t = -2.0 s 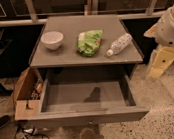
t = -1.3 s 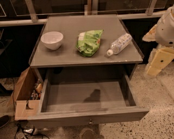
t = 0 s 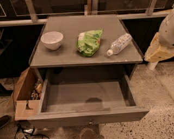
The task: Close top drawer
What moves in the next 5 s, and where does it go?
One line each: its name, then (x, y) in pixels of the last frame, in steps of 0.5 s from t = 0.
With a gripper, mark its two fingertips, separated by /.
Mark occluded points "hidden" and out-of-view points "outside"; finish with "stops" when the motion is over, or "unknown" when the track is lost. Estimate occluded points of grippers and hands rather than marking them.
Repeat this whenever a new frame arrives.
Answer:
robot gripper: (146, 60)/(145, 56) (149, 82)/(148, 78) (147, 97)/(146, 93) (146, 99)/(145, 95) (138, 106)/(137, 102) (128, 114)/(127, 110) (122, 120)/(122, 116) (122, 121)/(122, 117) (123, 121)/(123, 117) (123, 121)/(123, 117) (123, 126)/(123, 115)

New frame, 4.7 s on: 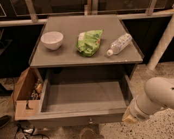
grey top drawer: (88, 95) (88, 94) (87, 86) (87, 86) (87, 86) (87, 86) (87, 86) (87, 86) (87, 86) (87, 86) (86, 84)
robot gripper: (123, 121)/(123, 117) (123, 129)/(123, 114) (125, 137)/(127, 101) (124, 135)/(126, 104) (124, 128)/(124, 110) (124, 121)/(123, 116) (124, 121)/(123, 117) (121, 118)/(121, 114) (119, 115)/(119, 111) (119, 111)/(119, 108) (119, 107)/(118, 103)

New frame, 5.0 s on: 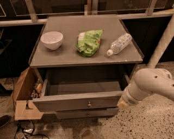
grey top drawer: (86, 84) (86, 84) (86, 84) (86, 82) (86, 80) (86, 78) (86, 78) (86, 78) (86, 78) (86, 77) (86, 76)
robot gripper: (119, 107)/(118, 103) (119, 107)/(118, 104) (118, 111)/(119, 101) (118, 116)/(121, 98) (117, 117)/(122, 95) (117, 115)/(121, 95) (117, 107)/(118, 98) (116, 99)/(116, 96) (116, 96)/(116, 93) (116, 96)/(116, 93) (115, 99)/(117, 90)

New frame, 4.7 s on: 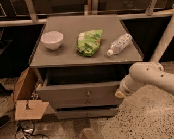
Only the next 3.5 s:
grey top drawer: (86, 77) (86, 75) (86, 73) (85, 72) stops
robot gripper: (116, 96)/(116, 93) (115, 100)/(118, 89) (115, 105)/(119, 86) (114, 106)/(120, 84) (115, 100)/(117, 89) (116, 94)/(116, 91) (116, 90)/(116, 87) (117, 88)/(117, 85)

